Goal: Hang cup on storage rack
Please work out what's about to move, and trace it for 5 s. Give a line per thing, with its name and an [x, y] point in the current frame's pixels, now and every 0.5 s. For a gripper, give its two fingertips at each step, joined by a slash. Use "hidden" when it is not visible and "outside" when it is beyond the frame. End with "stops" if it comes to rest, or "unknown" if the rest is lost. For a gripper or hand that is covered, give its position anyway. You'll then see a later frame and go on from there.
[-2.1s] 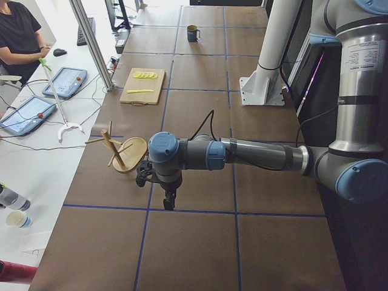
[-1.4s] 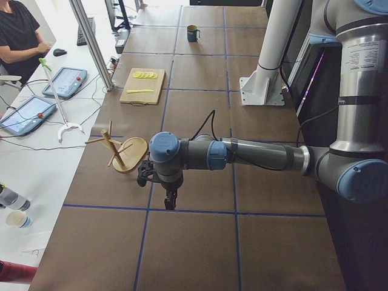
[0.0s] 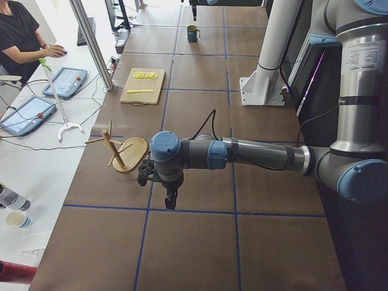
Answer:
dark teal mug with yellow interior: [193, 33] [193, 33] [193, 33] [192, 34] [191, 45] [191, 61] [190, 73] [189, 77] [188, 81] hidden hidden
robot's left gripper: [174, 205]/[177, 184] [174, 206]/[178, 184] [174, 206]/[178, 184] [174, 205]/[178, 184] [173, 205]/[178, 183] [172, 203]/[177, 181] [171, 200]/[177, 179] [170, 197]/[177, 176] [169, 170]/[178, 154] [175, 131]/[186, 118] [179, 98]/[190, 88]
robot's right gripper: [194, 21]/[193, 17] [190, 26]/[189, 21] [191, 29]/[190, 24] [191, 31]/[190, 29] [189, 33]/[189, 33] [192, 54]/[192, 54] [191, 71]/[192, 70] [190, 77]/[190, 77] [186, 75]/[189, 72] [180, 51]/[185, 47] [177, 37]/[181, 33]

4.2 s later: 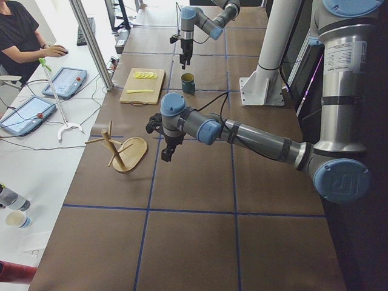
dark teal mug with yellow interior: [188, 83] hidden hidden hidden hidden [188, 83] [188, 83] [188, 83] [188, 83] [181, 80] [172, 77]
robot's left gripper: [171, 153]/[181, 139] [177, 111]/[187, 100] [180, 92]/[191, 83] [182, 89]/[193, 82] [186, 91]/[196, 83] [189, 92]/[199, 85] [189, 93]/[197, 86] [189, 93]/[196, 88] [191, 92]/[195, 89] [189, 88]/[192, 87] [179, 85]/[181, 83]
robot's right gripper: [182, 65]/[187, 61] [178, 43]/[183, 39] [177, 35]/[181, 31] stops

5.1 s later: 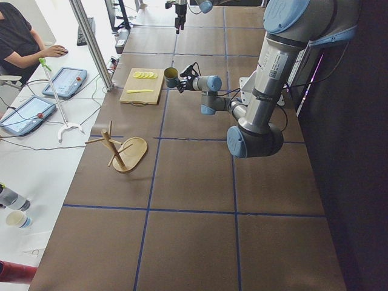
dark teal mug with yellow interior: [171, 78] [160, 88] [149, 97] [138, 103] [126, 106] [119, 106] [119, 108] [118, 114] [117, 121] [117, 126] [112, 128]
robot's left gripper: [177, 86]/[179, 84] [169, 91]/[171, 89] [160, 105]/[161, 101] [149, 104]/[148, 101] [139, 104]/[137, 101] [130, 103]/[128, 101] [129, 106]/[127, 104] [128, 110]/[125, 108] [127, 117]/[124, 116] [128, 123]/[125, 121] [132, 127]/[123, 123]

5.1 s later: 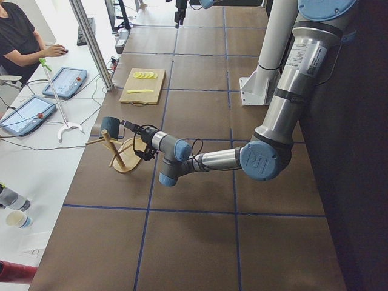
robot's left gripper: [133, 129]/[123, 123] [141, 141]/[133, 128] [139, 160]/[139, 142] [131, 185]/[136, 166] [133, 209]/[140, 192] [145, 216]/[150, 197] [145, 203]/[150, 183] [161, 195]/[165, 175] [182, 203]/[184, 181] [186, 209]/[187, 188] [179, 215]/[181, 194]
robot's right gripper: [176, 29]/[180, 26] [176, 29]/[180, 26] [176, 28]/[180, 25] [175, 27]/[180, 24] [179, 25]/[182, 21] [182, 22]/[184, 17] [184, 18]/[185, 12] [187, 14]/[187, 9] [188, 12]/[189, 7] stops

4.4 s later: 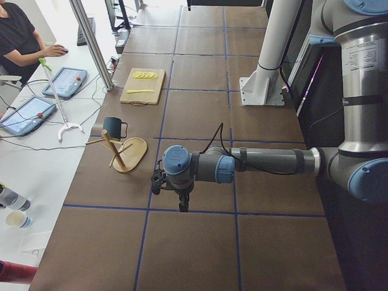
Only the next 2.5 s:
robot's left gripper: [186, 207]/[187, 185] [181, 214]/[183, 193] [175, 213]/[178, 192] [171, 202]/[174, 182] [171, 202]/[173, 181] [171, 205]/[174, 184]

